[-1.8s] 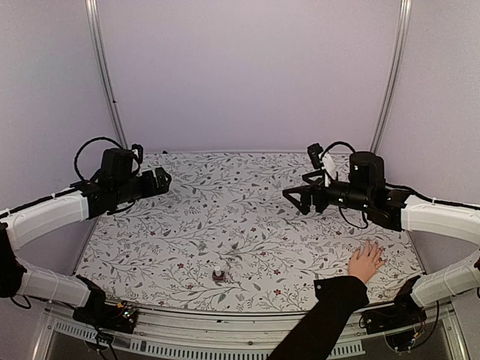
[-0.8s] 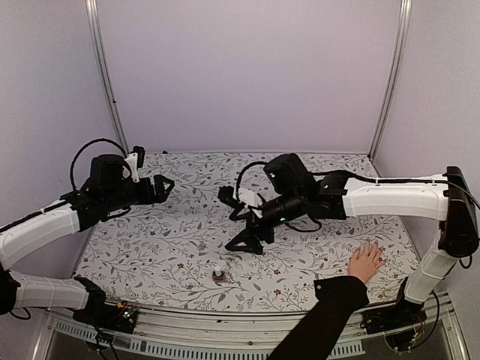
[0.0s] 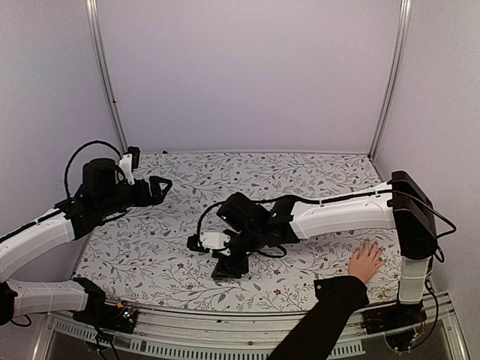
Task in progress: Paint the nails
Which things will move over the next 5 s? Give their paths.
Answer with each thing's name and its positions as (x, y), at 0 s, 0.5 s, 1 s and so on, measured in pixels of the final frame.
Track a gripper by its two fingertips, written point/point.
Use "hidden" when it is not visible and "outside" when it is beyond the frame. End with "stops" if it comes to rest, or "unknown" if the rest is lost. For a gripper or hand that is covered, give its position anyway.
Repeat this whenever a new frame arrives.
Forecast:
red nail polish bottle with white cap: (218, 274) (219, 274) (222, 265) (234, 245) (256, 219) (262, 220) (263, 221) (259, 214) (252, 196) (253, 186) (257, 186)
robot's left gripper: (150, 185)/(172, 184) (149, 188)/(172, 186) (149, 188)/(172, 186) (159, 188)/(179, 190) (202, 194)/(212, 213) (245, 215)/(245, 238) (262, 220)/(263, 234) (265, 222)/(266, 229) (252, 199)/(255, 205) (254, 192)/(258, 196) (259, 188)/(264, 192)
robot's right gripper: (214, 276)/(215, 257) (216, 274)/(217, 263) (216, 271)/(216, 267) (232, 238)/(233, 235) (257, 216)/(258, 212) (266, 215)/(266, 211) (266, 217)/(266, 213) (266, 218)/(265, 211) (260, 196)/(266, 175) (253, 176)/(262, 166) (252, 174)/(256, 171)

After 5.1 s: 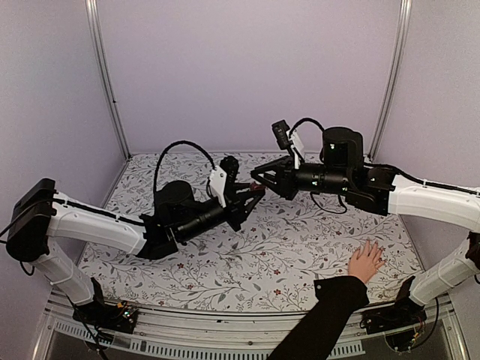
red nail polish bottle with white cap: (257, 185) (257, 185) (258, 195) (256, 189) (254, 183) (255, 180) (259, 180) (260, 200) (261, 219) (260, 201) (257, 180)
robot's left gripper: (259, 187)/(263, 191) (260, 189)/(264, 194) (262, 198)/(264, 205) (263, 210)/(263, 218) (257, 189)/(260, 194) (259, 182)/(264, 187) (261, 183)/(265, 187) (263, 201)/(265, 207) (266, 224)/(264, 231) (265, 202)/(265, 209) (260, 185)/(264, 190)
robot's right gripper: (253, 174)/(255, 172) (252, 176)/(253, 173) (251, 187)/(251, 183) (252, 200)/(250, 195) (252, 179)/(258, 162) (250, 171)/(258, 163) (252, 170)/(254, 168) (251, 191)/(251, 187) (255, 215)/(253, 210) (267, 197)/(262, 173) (259, 169)/(267, 160)

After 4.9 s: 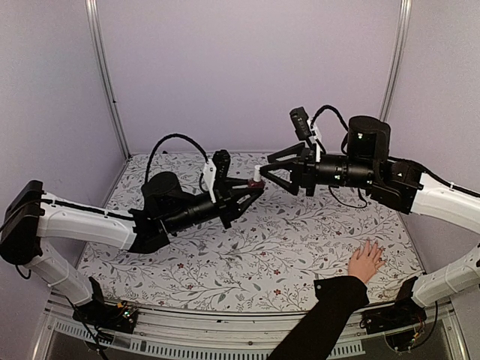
red nail polish bottle with white cap: (257, 180) (262, 182) (261, 184) (265, 199) (265, 211) (254, 188) (255, 174) (254, 172) (253, 173) (258, 185) (261, 200)
robot's left gripper: (258, 185)/(262, 190) (263, 185)/(268, 189) (263, 187)/(267, 192) (269, 205)/(269, 212) (270, 219)/(267, 227) (257, 190)/(258, 196) (252, 174)/(257, 178) (255, 176)/(260, 180) (254, 177)/(259, 181) (261, 183)/(263, 189) (265, 218)/(263, 226)
robot's right gripper: (262, 170)/(269, 159) (257, 170)/(260, 168) (255, 173)/(257, 170) (258, 193)/(257, 188) (261, 208)/(259, 203) (259, 189)/(260, 166) (252, 170)/(262, 159) (249, 169)/(256, 164) (251, 167)/(253, 165) (255, 172)/(256, 169) (260, 206)/(258, 202)

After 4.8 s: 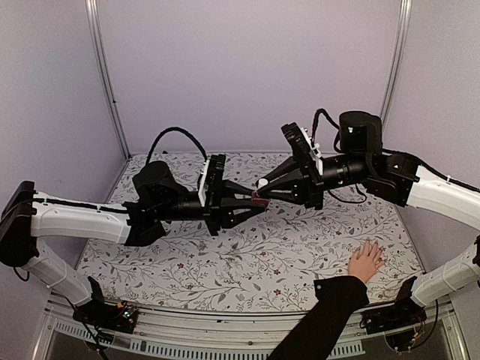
red nail polish bottle with white cap: (261, 194) (260, 208) (260, 210) (261, 196) (263, 182) (264, 182) (264, 193) (265, 204) (263, 217) (258, 197) (260, 174)
robot's left gripper: (265, 201)/(265, 209) (265, 226)/(262, 234) (265, 208)/(265, 216) (264, 180)/(268, 186) (263, 178)/(268, 183) (263, 178)/(268, 183) (263, 184)/(267, 190) (269, 211)/(268, 219) (271, 227)/(267, 234) (263, 195)/(264, 202) (262, 179)/(267, 185)
robot's right gripper: (258, 191)/(258, 187) (261, 214)/(258, 210) (268, 196)/(265, 169) (264, 158)/(273, 147) (262, 162)/(267, 159) (261, 164)/(265, 161) (259, 169)/(261, 167) (264, 195)/(262, 191) (270, 213)/(264, 204) (267, 187)/(266, 164) (260, 165)/(269, 158)

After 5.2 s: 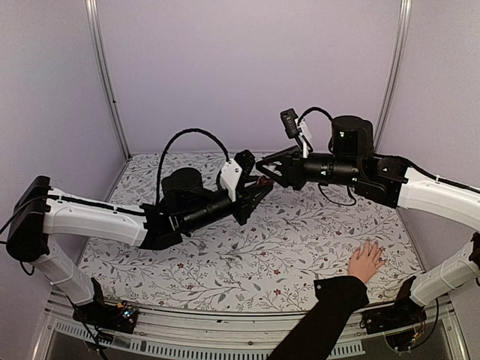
red nail polish bottle with white cap: (266, 178) (266, 178) (271, 185) (275, 209) (270, 196) (265, 182) (264, 180) (265, 188) (267, 198) (266, 213) (260, 193)
robot's left gripper: (266, 181)/(271, 186) (266, 182)/(271, 187) (274, 191)/(276, 198) (279, 214)/(278, 222) (276, 208)/(275, 216) (267, 182)/(271, 188) (263, 178)/(268, 183) (265, 180)/(269, 186) (270, 205)/(270, 213) (271, 221)/(268, 229) (262, 199)/(262, 208)
robot's right gripper: (258, 165)/(265, 160) (260, 166)/(262, 165) (263, 173)/(264, 170) (268, 199)/(266, 195) (271, 201)/(264, 175) (266, 166)/(273, 154) (263, 168)/(267, 164) (263, 170)/(265, 168) (267, 194)/(266, 190) (270, 211)/(266, 203) (270, 211)/(264, 187)

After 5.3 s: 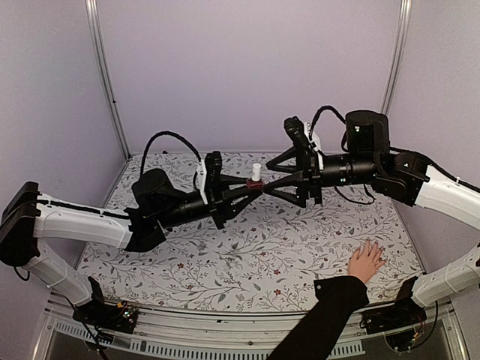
red nail polish bottle with white cap: (256, 178) (254, 173) (256, 176) (258, 178) (259, 180) (264, 188) (269, 195) (271, 198) (271, 199) (271, 203) (270, 207)
robot's left gripper: (257, 184)/(260, 190) (254, 177)/(259, 183) (258, 180)/(263, 186) (259, 181)/(264, 187) (259, 182)/(264, 188) (267, 190)/(271, 197) (272, 202)/(274, 209) (274, 202)/(275, 210) (274, 205)/(275, 213) (274, 207)/(274, 215) (274, 215)/(273, 223)
robot's right gripper: (265, 188)/(268, 166) (265, 156)/(275, 145) (259, 166)/(266, 159) (256, 170)/(262, 165) (257, 171)/(259, 168) (261, 180)/(263, 177) (266, 190)/(266, 187) (267, 190)/(267, 186) (267, 193)/(267, 189) (267, 196)/(266, 191) (266, 205)/(264, 200)

